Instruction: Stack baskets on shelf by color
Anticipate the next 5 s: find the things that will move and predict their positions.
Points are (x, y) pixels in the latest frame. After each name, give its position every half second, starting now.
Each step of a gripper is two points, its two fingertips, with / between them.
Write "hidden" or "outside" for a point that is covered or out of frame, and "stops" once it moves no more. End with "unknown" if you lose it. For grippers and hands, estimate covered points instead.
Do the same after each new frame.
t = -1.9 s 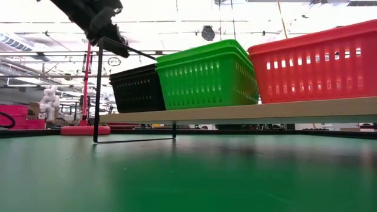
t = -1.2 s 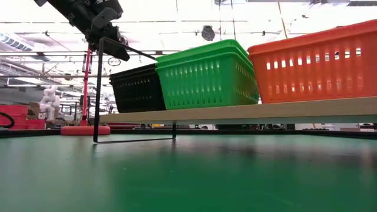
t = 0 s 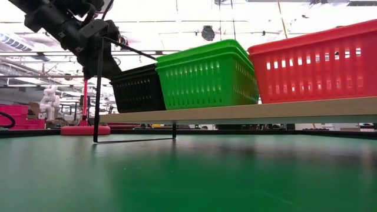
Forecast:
red plastic basket: hidden hidden (284, 0) (302, 12) (312, 32) (323, 42) (322, 42) (319, 41) (314, 43) (313, 45) (312, 48)
robot's left gripper: (126, 80)/(127, 78) (133, 86)/(133, 84) (138, 84)/(138, 82) (139, 83)/(139, 81) (139, 83)/(139, 81) (140, 82)/(140, 80) (141, 81)/(141, 78) (141, 81)/(141, 78) (141, 80)/(141, 78) (143, 78)/(143, 76) (143, 78)/(143, 76)
robot's right gripper: outside outside outside (348, 3)/(347, 3) (360, 28)/(360, 28) (370, 33)/(345, 36) (368, 22)/(344, 26) (359, 12)/(350, 14) (352, 13)/(334, 17) (358, 23)/(354, 24) (355, 32)/(341, 34)

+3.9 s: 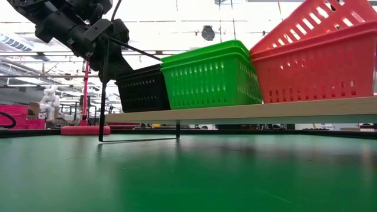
red plastic basket: (315, 42) (313, 45) (312, 47) (311, 50) (313, 54) (314, 57) (324, 58) stops
stack of red baskets: (316, 65) (316, 66) (315, 67) (315, 67) (315, 67) (315, 67) (324, 68) stops
robot's left gripper: (141, 81)/(141, 78) (143, 78)/(143, 76) (143, 78)/(143, 76) (143, 78)/(143, 76) (144, 75)/(144, 73) (142, 83)/(142, 81) (149, 88)/(148, 86) (133, 64)/(133, 62) (128, 33)/(127, 32) (133, 31)/(133, 31) (128, 45)/(127, 45)
robot's right gripper: (354, 13)/(333, 17) (353, 29)/(351, 30) (359, 21)/(350, 23) (369, 28)/(340, 33) outside outside outside outside outside (268, 26)/(268, 26) (276, 44)/(276, 44)

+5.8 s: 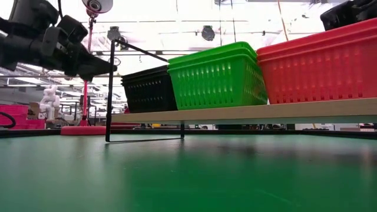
robot's left gripper: (117, 65)/(117, 65) (111, 60)/(110, 60) (104, 51)/(104, 51) (97, 49)/(97, 49) (88, 40)/(88, 40) (88, 40)/(88, 40) (90, 46)/(89, 45) stops
robot's right gripper: (281, 60)/(281, 60) (283, 60)/(283, 60) (292, 51)/(292, 51) (300, 57)/(300, 57) (300, 53)/(300, 53) stops

